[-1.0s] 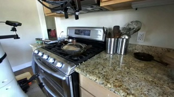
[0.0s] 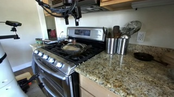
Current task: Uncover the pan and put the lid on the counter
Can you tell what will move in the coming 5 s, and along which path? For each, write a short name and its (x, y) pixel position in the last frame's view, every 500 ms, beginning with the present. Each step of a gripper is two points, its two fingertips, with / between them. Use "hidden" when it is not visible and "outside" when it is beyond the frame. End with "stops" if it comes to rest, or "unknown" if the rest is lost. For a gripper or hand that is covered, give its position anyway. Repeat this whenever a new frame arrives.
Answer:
steel lid with brown knob: (74, 46) (74, 46) (74, 46) (74, 46) (74, 46) (74, 46) (73, 46) (73, 46) (73, 46) (74, 43) (78, 39)
gripper: (78, 26)/(68, 25) (80, 33)/(72, 32) (79, 36)/(71, 35) (78, 37)/(70, 36) (76, 39)/(68, 38) (77, 42)/(70, 41) (77, 42)/(70, 41) (76, 43)/(72, 42) (76, 42)/(72, 42) (76, 39)/(72, 39) (80, 35)/(76, 35)

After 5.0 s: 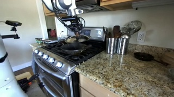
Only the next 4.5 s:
steel lid with brown knob: (78, 39) (88, 34) (99, 37) (107, 46) (109, 54) (108, 60) (108, 63) (108, 64) stops
gripper: (80, 35)/(76, 35) (90, 29)/(86, 29) (102, 31)/(97, 31) (111, 40)/(106, 40) (113, 48)/(108, 47) (110, 55)/(106, 54) (110, 59)/(106, 57) (110, 59)/(105, 58) (111, 48)/(101, 47) (103, 34)/(93, 35)

